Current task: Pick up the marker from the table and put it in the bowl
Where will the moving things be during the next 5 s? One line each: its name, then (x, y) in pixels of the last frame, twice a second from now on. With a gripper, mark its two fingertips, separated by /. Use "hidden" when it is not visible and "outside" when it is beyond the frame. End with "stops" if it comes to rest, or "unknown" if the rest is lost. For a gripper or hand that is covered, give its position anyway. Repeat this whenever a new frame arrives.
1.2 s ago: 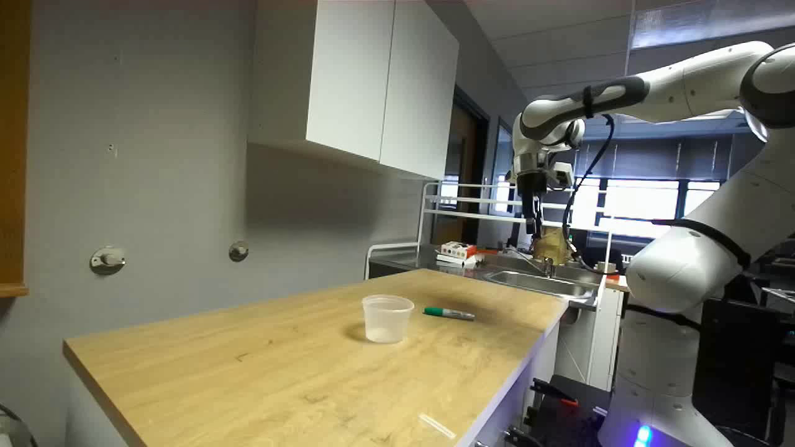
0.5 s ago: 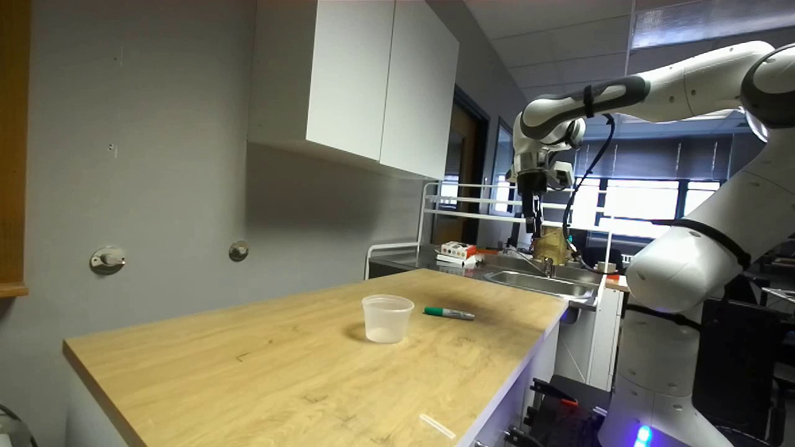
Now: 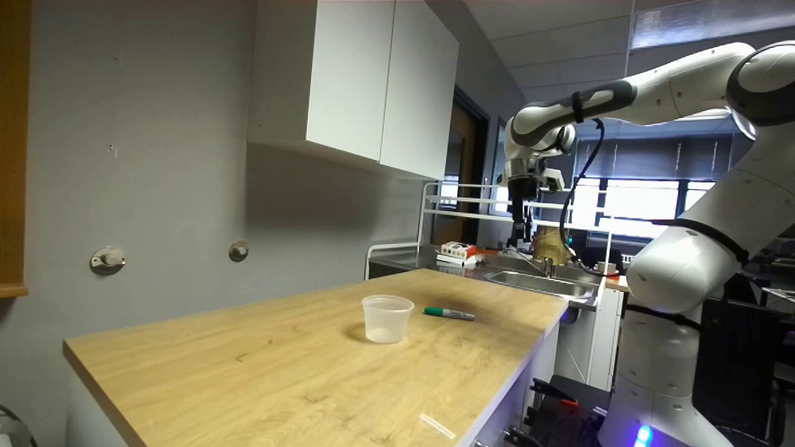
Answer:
green-capped marker: (448, 314) (448, 314) (448, 314) (448, 314) (448, 314) (448, 313) (446, 304) (440, 286) (427, 257) (405, 252) (387, 264)
gripper: (527, 242)/(521, 239) (490, 257)/(487, 258) (461, 276)/(461, 280) (453, 294)/(454, 298) (451, 308)/(451, 312) (449, 311)/(449, 314) (447, 308)/(447, 309) (441, 284)/(439, 286) (429, 252)/(425, 252) (406, 247)/(401, 247) (387, 265)/(382, 266)

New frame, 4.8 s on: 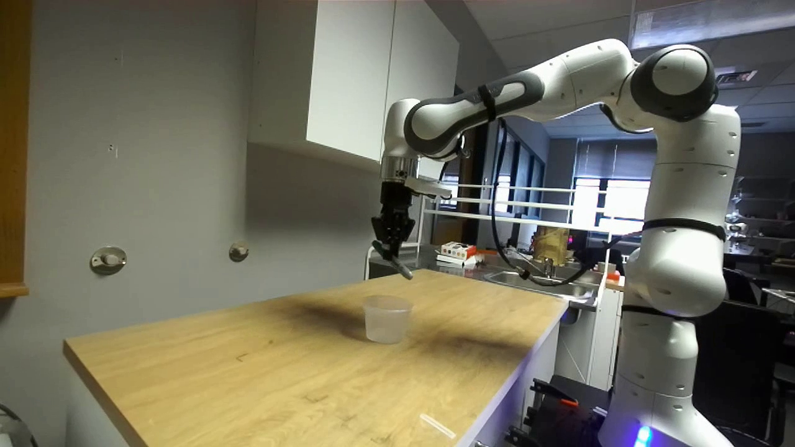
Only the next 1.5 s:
green-capped marker: (391, 260) (381, 271) (377, 280) (382, 287)
gripper: (392, 257)/(388, 258) (383, 272)/(378, 273) (372, 270)/(367, 271) (380, 281)/(375, 282)

